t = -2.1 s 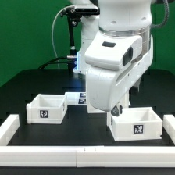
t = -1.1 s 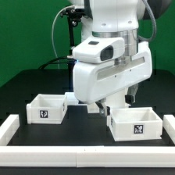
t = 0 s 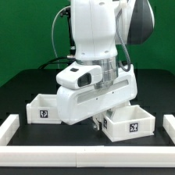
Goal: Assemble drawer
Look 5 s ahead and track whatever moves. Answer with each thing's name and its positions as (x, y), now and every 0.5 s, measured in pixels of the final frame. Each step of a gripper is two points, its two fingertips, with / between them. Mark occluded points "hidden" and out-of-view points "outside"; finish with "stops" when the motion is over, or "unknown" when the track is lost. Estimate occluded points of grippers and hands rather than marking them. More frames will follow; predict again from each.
white drawer tray with knob: (127, 123) (98, 118) (88, 115) (62, 123) (47, 127) (36, 129) stops
gripper: (99, 129)/(107, 126) (80, 127)/(81, 126) (70, 126)/(71, 125) (42, 139)/(43, 138) (40, 140)/(41, 139) (23, 145)/(24, 144) (23, 146)/(25, 143) (19, 121)/(28, 108) (29, 131)/(36, 118) (32, 103)/(47, 96) (46, 90)/(65, 85)

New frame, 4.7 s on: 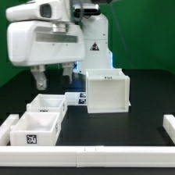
gripper: (44, 89)/(62, 85) (46, 90)/(65, 85) (52, 85)/(72, 81) (52, 82)/(72, 79) (64, 75)/(91, 72) (65, 81)/(93, 77) (77, 93)/(104, 89) (87, 89)/(114, 84) (88, 91)/(114, 85) (84, 94)/(110, 88) (75, 86)/(102, 84)

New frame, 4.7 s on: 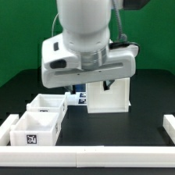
large white drawer housing: (107, 91) (107, 91) (107, 91) (107, 91) (107, 91) (108, 91) (111, 90) (120, 83) (123, 82) (128, 76) (124, 94)
gripper: (78, 93)/(104, 89) (79, 88)/(106, 86) (74, 92)/(100, 91) (75, 93)/(100, 91) (78, 94)/(102, 93) (84, 94)/(97, 94) (90, 94)/(92, 94) (98, 79)/(100, 78) (98, 82)/(99, 81) (100, 61)/(101, 61) (93, 72)/(95, 71)

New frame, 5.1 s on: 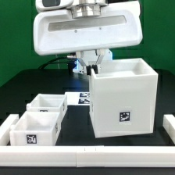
large white drawer housing: (123, 98) (121, 102) (120, 107) (118, 111) (115, 113) (136, 116) (142, 117) (150, 118) (153, 118) (156, 118) (156, 118)
gripper: (91, 74)/(93, 74) (91, 77)/(93, 77) (88, 83)/(89, 83) (100, 89)/(101, 89) (109, 92)/(109, 92) (131, 99)/(131, 99) (141, 101)/(140, 101) (154, 102)/(153, 103) (158, 103)/(157, 103) (142, 69)/(139, 72) (131, 69)/(130, 72)

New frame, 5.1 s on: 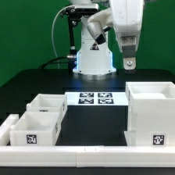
gripper: (128, 71)/(128, 73) (110, 96)/(113, 90) (99, 98)/(101, 91) (60, 114)/(66, 102) (48, 114)/(52, 102) (32, 117)/(38, 105) (31, 117)/(37, 106) (27, 119)/(34, 108) (28, 120)/(36, 109) (29, 120)/(37, 109) (30, 122)/(37, 110)

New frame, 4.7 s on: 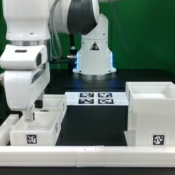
white drawer tray with knob: (36, 131) (36, 131) (36, 131) (36, 131) (36, 131) (35, 132) (71, 127) (92, 126) (98, 128) (102, 129) (107, 129)
gripper: (30, 120)/(37, 109) (31, 124)/(38, 112) (30, 126)/(37, 114) (32, 132)/(39, 119) (31, 132)/(36, 122) (34, 127)/(34, 126) (63, 120)/(64, 119) (82, 120)/(82, 120) (92, 120)/(92, 119) (95, 121)/(95, 120) (100, 121)/(100, 120)

